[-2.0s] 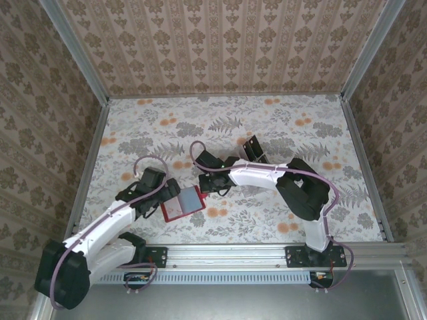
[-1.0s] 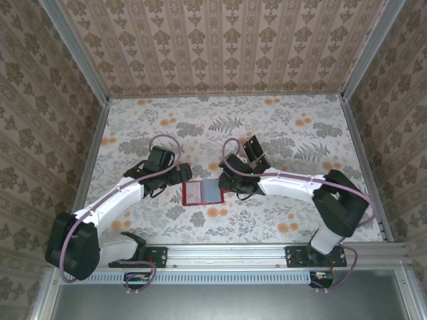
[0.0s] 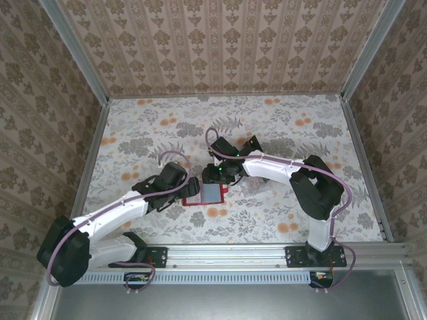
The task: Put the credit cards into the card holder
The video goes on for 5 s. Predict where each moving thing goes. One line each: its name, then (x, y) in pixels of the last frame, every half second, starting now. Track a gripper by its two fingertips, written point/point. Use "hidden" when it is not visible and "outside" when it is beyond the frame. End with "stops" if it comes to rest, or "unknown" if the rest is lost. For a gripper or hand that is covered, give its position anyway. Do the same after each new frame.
robot's left gripper: (174, 185)/(196, 180) (178, 189)/(200, 184) (178, 191)/(200, 186) (179, 190)/(200, 185) (180, 188)/(201, 184) (179, 193)/(201, 191) (184, 195)/(205, 194) (180, 197)/(201, 195) stops
robot's right gripper: (203, 177)/(212, 177) (206, 180)/(214, 180) (202, 183)/(211, 183) (200, 183)/(208, 184) (201, 183)/(209, 184) (197, 183)/(205, 184) (197, 183)/(205, 184) (197, 182)/(205, 184) (201, 172)/(209, 174) (204, 179)/(213, 181) (203, 182)/(211, 184)

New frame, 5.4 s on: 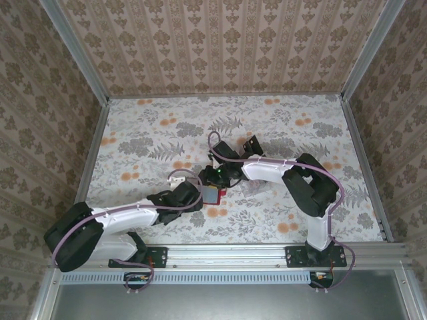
pale pink credit card: hidden hidden hidden (239, 163) (239, 163) (239, 163) (238, 162) (237, 163) (234, 168) (230, 172) (228, 176)
robot's left gripper: (178, 197)/(199, 194) (160, 193)/(180, 184) (156, 196)/(177, 187) (158, 192)/(179, 183) (161, 180)/(182, 172) (162, 180)/(183, 173) (162, 179)/(183, 171) (163, 179)/(184, 171) (163, 182)/(184, 174) (171, 181)/(191, 175) (178, 187)/(198, 181)
robot's right gripper: (198, 181)/(206, 182) (183, 175)/(191, 176) (178, 179)/(186, 181) (200, 147)/(209, 149) (230, 150)/(238, 149) (233, 155)/(240, 152) (234, 157)/(238, 155) (233, 157)/(233, 157) (230, 150)/(231, 150) (229, 158)/(229, 158) (229, 168)/(230, 168)

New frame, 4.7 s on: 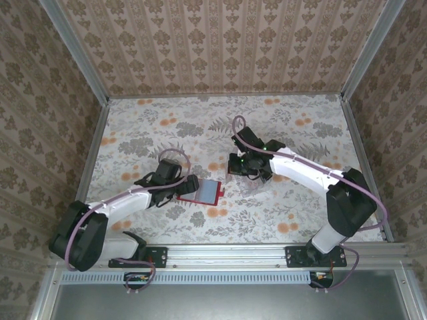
pale pink credit card: (229, 174) (228, 176) (227, 177) (218, 183) (209, 189) (208, 186) (209, 181) (210, 180) (210, 181) stops
robot's left gripper: (175, 184)/(196, 178) (179, 187)/(200, 182) (183, 189)/(204, 184) (164, 188)/(186, 180) (161, 188)/(183, 181) (166, 188)/(188, 183) stops
robot's right gripper: (229, 166)/(230, 166) (230, 168)/(230, 168) (230, 169)/(230, 169) (205, 180)/(206, 180) (208, 188)/(209, 189) (210, 186)/(210, 186) (211, 178)/(212, 178) (213, 176)/(213, 177) (213, 178)/(213, 178) (211, 180)/(211, 180) (210, 181)/(211, 181)

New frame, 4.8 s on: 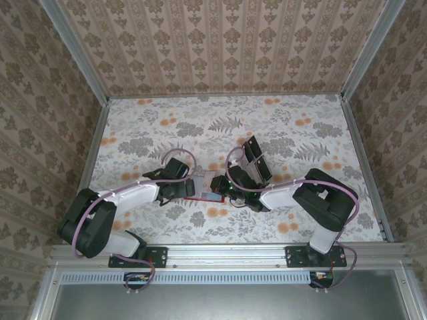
pale pink credit card: (209, 182) (208, 186) (207, 188) (204, 188) (199, 188) (196, 187) (195, 187) (194, 187) (193, 187) (191, 187) (189, 187)
robot's left gripper: (168, 189)/(190, 184) (168, 189)/(190, 184) (168, 189)/(190, 184) (168, 189)/(190, 184) (168, 189)/(190, 184) (163, 185)/(186, 179) (159, 185)/(181, 179) (159, 187)/(182, 181) (159, 190)/(181, 185) (160, 190)/(182, 185) (152, 186)/(174, 177)
robot's right gripper: (210, 180)/(210, 180) (209, 184)/(209, 184) (209, 187)/(210, 187) (206, 187)/(207, 187) (201, 186)/(201, 186) (203, 180)/(210, 182) (203, 180)/(204, 180) (203, 184)/(204, 184) (199, 184)/(200, 184) (195, 182)/(196, 182) (196, 179)/(197, 179)

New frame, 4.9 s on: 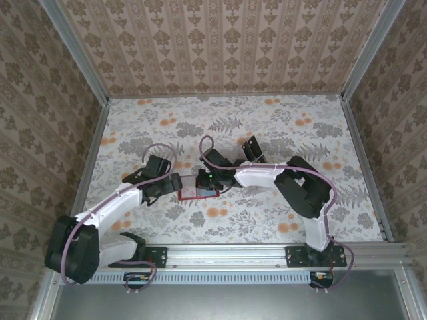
robot's left gripper: (154, 186)/(176, 178) (152, 186)/(174, 177) (156, 186)/(178, 178) (162, 188)/(184, 181) (163, 188)/(185, 181) (163, 187)/(185, 181) (164, 187)/(186, 181) (164, 187)/(186, 181) (164, 187)/(186, 181) (157, 182)/(179, 175) (155, 183)/(176, 173)
robot's right gripper: (196, 181)/(196, 181) (200, 176)/(206, 175) (207, 182)/(214, 182) (208, 188)/(214, 188) (206, 187)/(211, 187) (207, 189)/(212, 189) (207, 190)/(213, 191) (206, 190)/(212, 191) (208, 190)/(208, 190) (197, 181)/(197, 181) (184, 184)/(185, 184)

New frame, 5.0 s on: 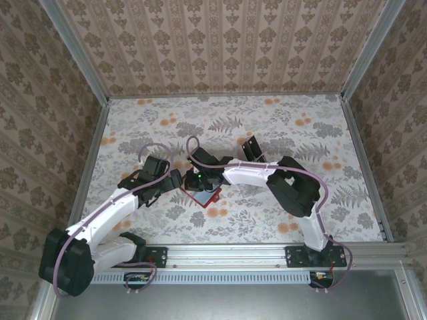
robot's left gripper: (155, 183)/(176, 173) (154, 183)/(175, 173) (156, 186)/(177, 176) (156, 184)/(178, 175) (168, 181)/(189, 175) (177, 178)/(199, 173) (174, 183)/(196, 178) (165, 185)/(187, 179) (160, 186)/(182, 180) stops
robot's right gripper: (184, 184)/(185, 184) (178, 183)/(186, 184) (184, 193)/(190, 193) (199, 196)/(203, 196) (211, 186)/(214, 186) (213, 179)/(217, 179) (221, 156)/(230, 156) (232, 151)/(242, 151) (233, 149)/(242, 147) (235, 151)/(242, 149) (241, 154)/(250, 153)

